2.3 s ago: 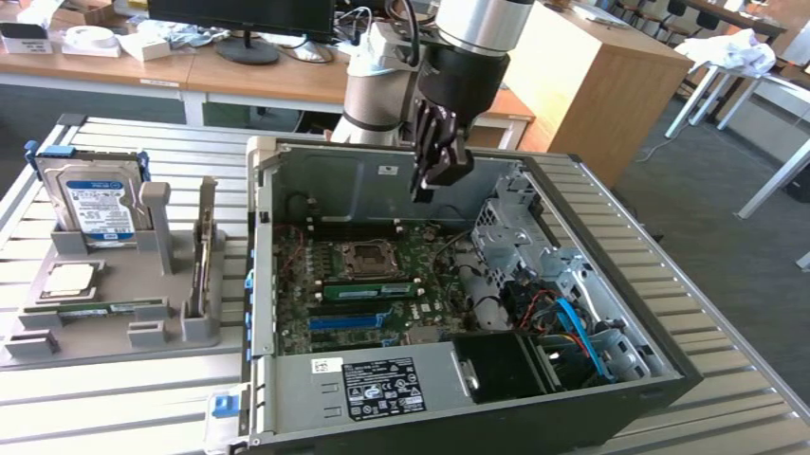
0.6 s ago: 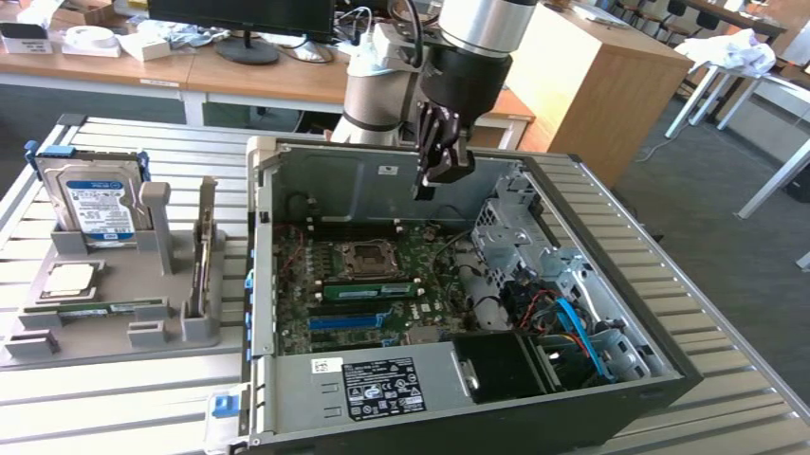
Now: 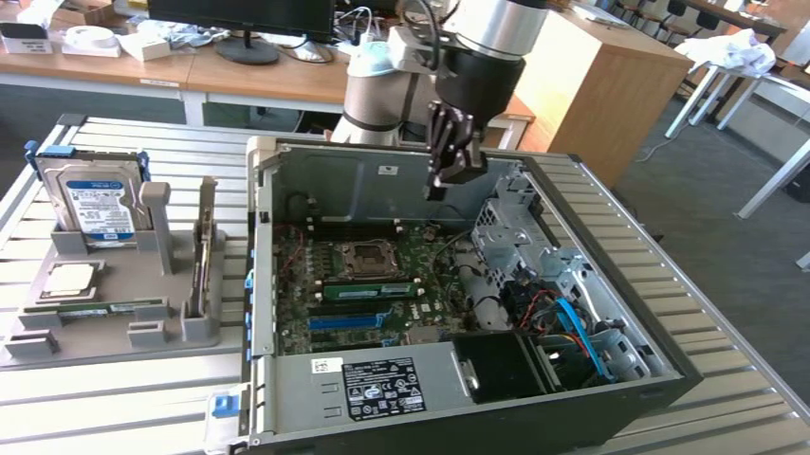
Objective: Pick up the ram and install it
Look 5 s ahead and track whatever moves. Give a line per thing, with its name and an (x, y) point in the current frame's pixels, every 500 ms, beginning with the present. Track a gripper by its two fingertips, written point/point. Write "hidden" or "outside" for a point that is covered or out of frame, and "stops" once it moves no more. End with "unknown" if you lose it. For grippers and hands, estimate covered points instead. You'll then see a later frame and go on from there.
gripper: (435, 198)/(435, 198) (446, 199)/(446, 199) (446, 199)/(446, 199) (446, 200)/(446, 200) (445, 201)/(445, 202) (444, 204)/(444, 204) (443, 206)/(443, 207) (442, 209)/(442, 209) (441, 212)/(441, 212) stops

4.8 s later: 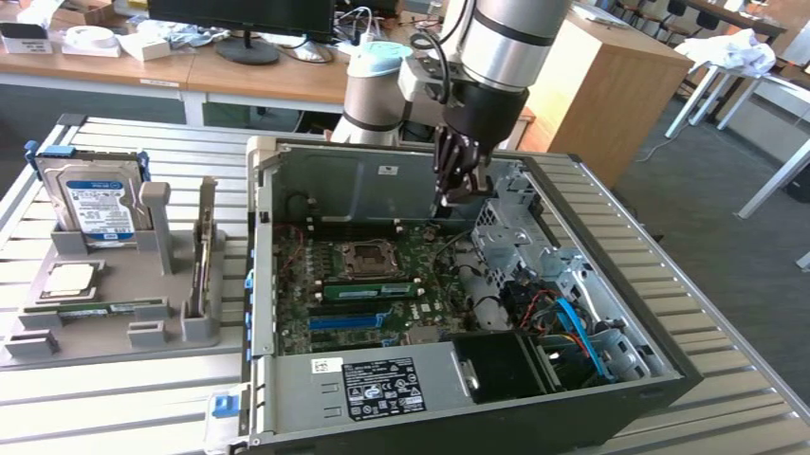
gripper: (440, 216)/(440, 217) (439, 219)/(439, 219) (438, 221)/(438, 221) (437, 224)/(437, 224) (436, 227)/(436, 227) (435, 229)/(436, 229) (435, 232)/(435, 232) (434, 235)/(434, 235) (433, 237)/(433, 237) stops

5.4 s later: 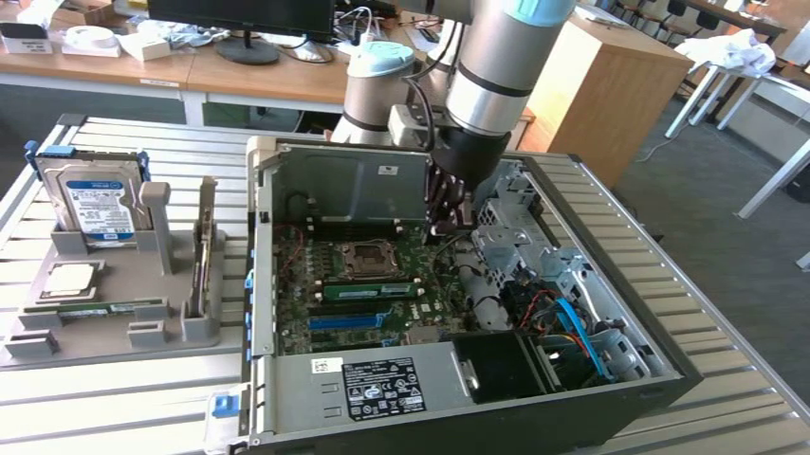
gripper: (430, 244)/(430, 244) (429, 247)/(429, 247) (428, 250)/(428, 250) (427, 253)/(427, 253) (426, 255)/(426, 255) (425, 259)/(425, 259) (424, 262)/(424, 262) (422, 266)/(422, 266) (421, 269)/(421, 270) stops

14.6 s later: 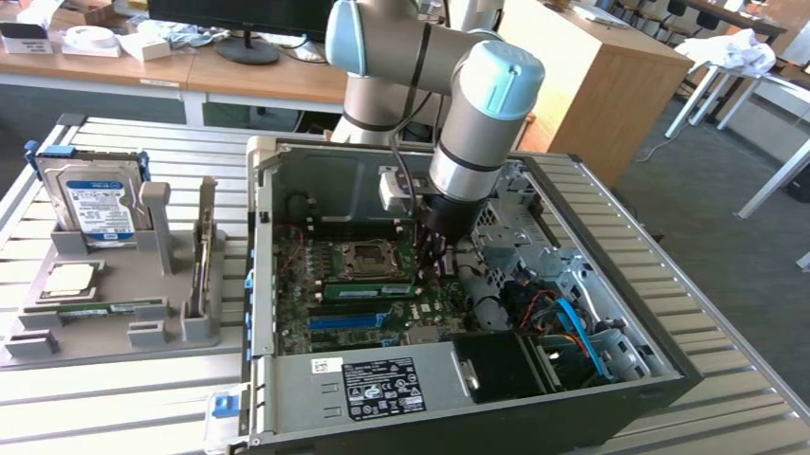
gripper: (419, 286)/(419, 286) (419, 286)/(419, 286) (420, 282)/(420, 282) (420, 280)/(421, 280) (420, 280)/(421, 280) (421, 279)/(421, 279) (421, 279)/(421, 279) (418, 279)/(418, 279) (410, 279)/(410, 279) (401, 279)/(401, 279) (391, 280)/(391, 280)

